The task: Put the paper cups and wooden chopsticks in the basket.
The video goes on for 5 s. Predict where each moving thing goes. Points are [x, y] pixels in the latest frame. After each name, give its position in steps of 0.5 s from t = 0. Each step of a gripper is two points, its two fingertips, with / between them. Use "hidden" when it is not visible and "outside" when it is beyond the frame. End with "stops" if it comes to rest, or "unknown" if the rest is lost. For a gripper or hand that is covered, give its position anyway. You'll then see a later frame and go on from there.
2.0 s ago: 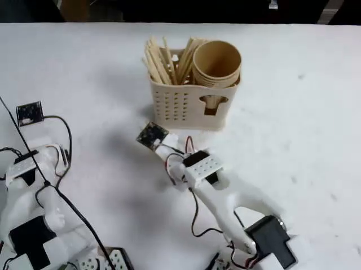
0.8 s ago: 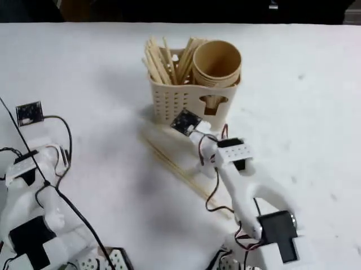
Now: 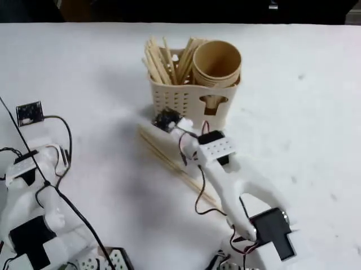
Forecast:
wooden chopstick: [182, 155] [179, 161] [178, 120] [177, 80] [176, 47] [173, 50] [166, 71] [164, 76] stops
wooden chopstick: [177, 167] [177, 167] [177, 167] [177, 167] [177, 167] [177, 167] [177, 167] [177, 167] hidden [178, 160] [179, 157]
wooden chopstick: [178, 172] [178, 172] [178, 172] [178, 172] [178, 172] [178, 172] [178, 172] [178, 172] hidden [178, 164] [178, 161]
wooden chopstick: [189, 184] [189, 184] [189, 184] [189, 184] [189, 184] [189, 184] [189, 184] hidden hidden [187, 177] [189, 179]
right gripper: [182, 163]/[191, 156] [172, 161]/[177, 158] [170, 111]/[175, 108] [168, 60]/[174, 58] [166, 19]/[173, 16] [162, 24]/[172, 21] [159, 70]/[174, 65] [162, 144]/[175, 135] [165, 165]/[175, 157] [168, 162]/[174, 157] [168, 155]/[173, 151]

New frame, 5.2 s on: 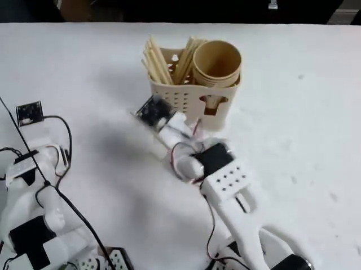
wooden chopstick: [179, 155] [173, 177] [171, 179] [172, 178] [180, 176] [183, 173] [185, 172] [186, 172] [187, 159] [179, 65] hidden
wooden chopstick: [178, 160] [171, 180] [169, 183] [169, 182] [175, 179] [172, 182] stops
wooden chopstick: [190, 179] [172, 186] [167, 187] [166, 186] [173, 182] [166, 186] stops
right gripper: [168, 152]/[173, 148] [158, 175]/[162, 171] [156, 179]/[160, 175] [155, 178]/[159, 173] [154, 170]/[158, 165] [158, 173]/[167, 165] [164, 170]/[173, 162] [170, 164]/[176, 159] [169, 140]/[174, 137] [168, 41]/[174, 38] [160, 10]/[168, 7]

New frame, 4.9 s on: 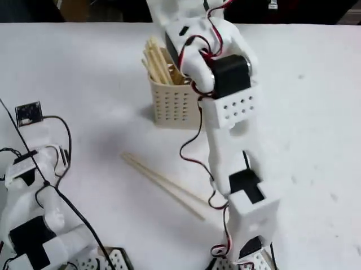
wooden chopstick: [171, 182] [171, 182] [171, 182] [171, 182] [171, 181] [182, 164] [190, 131] [174, 65] [177, 46] stops
right gripper: [160, 7]/[168, 5] [157, 23]/[172, 16] [142, 119]/[155, 110] [150, 169]/[161, 160] [157, 176]/[163, 170] [168, 157]/[173, 153] [175, 113]/[180, 110] [167, 55]/[173, 52] [167, 22]/[174, 20] [165, 16]/[175, 13] [162, 16]/[177, 11]

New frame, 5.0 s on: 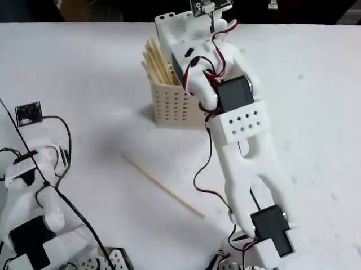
wooden chopstick: [175, 48] [167, 73] stops
right gripper: [162, 16]/[177, 11] [161, 53]/[177, 47] [139, 147]/[152, 137] [143, 177]/[153, 167] [144, 183]/[153, 174] [154, 176]/[162, 168] [160, 168]/[170, 159] [142, 174]/[152, 165] [143, 166]/[151, 159] [145, 158]/[151, 152] [146, 150]/[151, 146]

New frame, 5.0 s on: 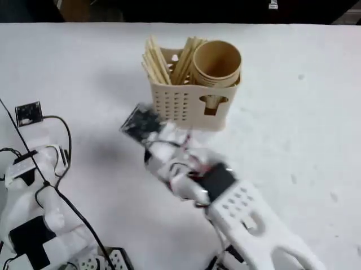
wooden chopstick: hidden [180, 38] [173, 40] [172, 46] [174, 60] [172, 74] stops
left gripper: [50, 164]/[57, 161] [50, 164]/[57, 161] [50, 164]/[57, 161] [50, 164]/[57, 161] [48, 155]/[55, 153] [45, 144]/[52, 142] [60, 147]/[67, 145] [74, 149]/[81, 148] [81, 174]/[88, 173] [83, 182]/[90, 182] [83, 182]/[90, 182]
right gripper: [146, 150]/[151, 146] [172, 22]/[179, 20] [162, 9]/[169, 7] [157, 13]/[171, 9] [188, 73]/[201, 68] [227, 146]/[233, 143] [235, 164]/[240, 162] [242, 181]/[248, 180] [240, 190]/[246, 189] stops

